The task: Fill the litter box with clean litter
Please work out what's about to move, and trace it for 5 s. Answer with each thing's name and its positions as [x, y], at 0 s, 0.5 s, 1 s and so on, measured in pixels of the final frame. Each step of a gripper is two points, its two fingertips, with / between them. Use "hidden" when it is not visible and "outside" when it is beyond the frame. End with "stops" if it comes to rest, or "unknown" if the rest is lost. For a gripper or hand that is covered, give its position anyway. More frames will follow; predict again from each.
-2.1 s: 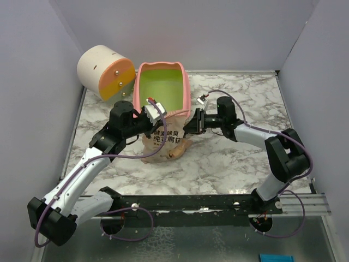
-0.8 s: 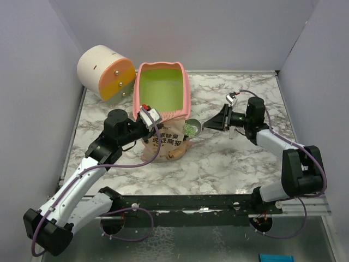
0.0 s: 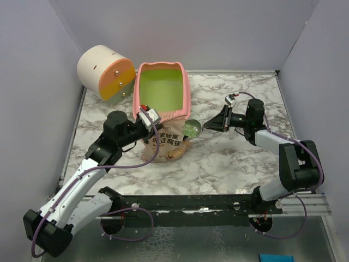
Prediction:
metal scoop: [191, 129] [194, 125] [198, 119] [200, 114] [201, 101] [192, 88] [175, 76] [165, 69] [168, 66] [173, 62] [174, 56]
robot's left gripper: [162, 123]/[162, 124] [161, 120]/[162, 121] [160, 118]/[160, 119] [159, 120]/[159, 120] [158, 124]/[159, 124] [158, 125]/[159, 125] [159, 125]/[159, 126] [155, 119]/[159, 123] [143, 113]/[149, 118] [138, 113]/[145, 117] [138, 113]/[145, 118]
robot's right gripper: [205, 124]/[205, 126] [208, 121]/[208, 123] [218, 116]/[218, 118] [219, 112]/[219, 114] [221, 101]/[221, 102] [215, 85]/[215, 87] [195, 72]/[195, 74] [180, 66]/[181, 67] [182, 63]/[184, 64] [186, 59]/[189, 59] [185, 52]/[189, 51]

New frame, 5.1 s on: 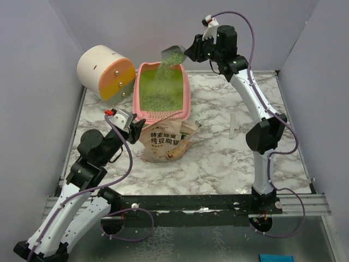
metal scoop: [173, 55] [170, 53] [172, 56] [185, 78] [197, 100] [197, 111] [196, 119] [195, 126] [195, 129] [191, 133] [187, 138]
robot's left gripper: [138, 114]/[145, 118] [138, 114]/[146, 118] [143, 115]/[153, 122] [156, 112]/[165, 122] [160, 121]/[166, 131] [162, 126]/[164, 130] [162, 130]/[162, 131] [161, 132]/[162, 132] [162, 131]/[162, 132] [163, 137]/[164, 137] [165, 138]/[166, 139]
robot's right gripper: [184, 53]/[188, 51] [176, 54]/[180, 51] [178, 59]/[183, 56] [224, 61]/[229, 60] [210, 95]/[214, 94] [210, 106]/[213, 104] [200, 120]/[204, 117] [200, 122]/[203, 120] [207, 123]/[211, 120] [196, 125]/[199, 122] [189, 131]/[192, 129]

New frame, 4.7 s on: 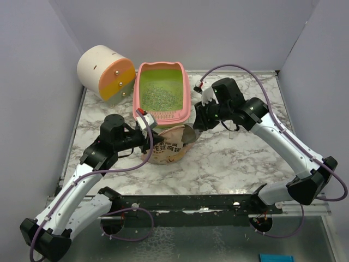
robot's right gripper: [194, 127]/[197, 124] [186, 132]/[189, 130] [178, 131]/[182, 128] [175, 140]/[178, 137] [167, 140]/[170, 137] [169, 141]/[171, 140] [170, 141]/[172, 141] [180, 132]/[181, 133] [195, 123]/[196, 124] [203, 123]/[204, 124] [204, 126]/[204, 128]

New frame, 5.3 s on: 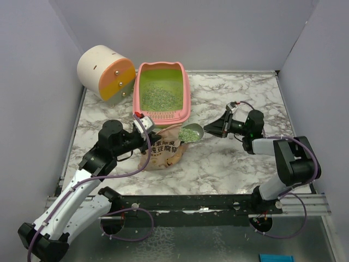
metal scoop: [191, 133] [193, 129] [194, 123] [194, 110] [191, 90] [171, 74] [170, 66] [181, 59] [177, 58] [176, 64] [190, 83]
robot's right gripper: [204, 127]/[204, 129] [207, 125]/[206, 127] [211, 118]/[210, 120] [211, 104]/[210, 106] [207, 85]/[207, 87] [184, 67]/[184, 69] [183, 59]/[185, 60] [192, 53]/[195, 53] [187, 54]/[190, 53] [170, 64]/[174, 61] [201, 71]/[206, 69]

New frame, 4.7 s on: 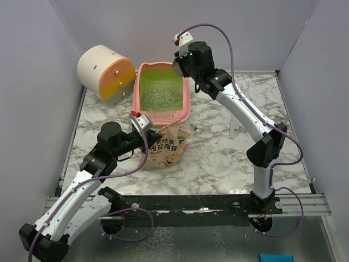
metal scoop: [179, 67] [197, 94] [193, 121] [193, 123] [189, 130] [185, 136] [182, 142] hidden hidden hidden [183, 137]
robot's left gripper: [162, 134]/[163, 135] [161, 136]/[161, 136] [160, 137]/[160, 137] [161, 135]/[161, 135] [161, 137]/[161, 137] [162, 140]/[162, 140] [162, 142]/[163, 143] [163, 143]/[163, 144] [163, 142]/[163, 142] stops
robot's right gripper: [181, 63]/[185, 61] [204, 88]/[209, 86] [200, 113]/[204, 111] [202, 115]/[206, 112] [195, 120]/[198, 118] [186, 127]/[189, 124] [177, 137]/[179, 134] [170, 145]/[173, 143] [169, 147]/[171, 145] [175, 140]/[177, 139] [189, 130]/[191, 131]

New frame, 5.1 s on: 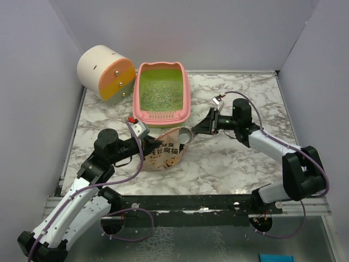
metal scoop: [183, 137] [189, 135] [196, 133] [198, 120] [195, 101] [174, 75] [170, 74] [179, 75] [219, 78] [232, 88] [234, 97]
robot's right gripper: [192, 129]/[194, 130] [205, 126]/[205, 127] [214, 126]/[214, 128] [217, 120]/[217, 122] [217, 95]/[216, 96] [186, 64]/[188, 65] [177, 70]/[181, 68] [181, 74]/[184, 71] [238, 67]/[242, 68] [243, 90]/[245, 92] [247, 98]/[249, 100]

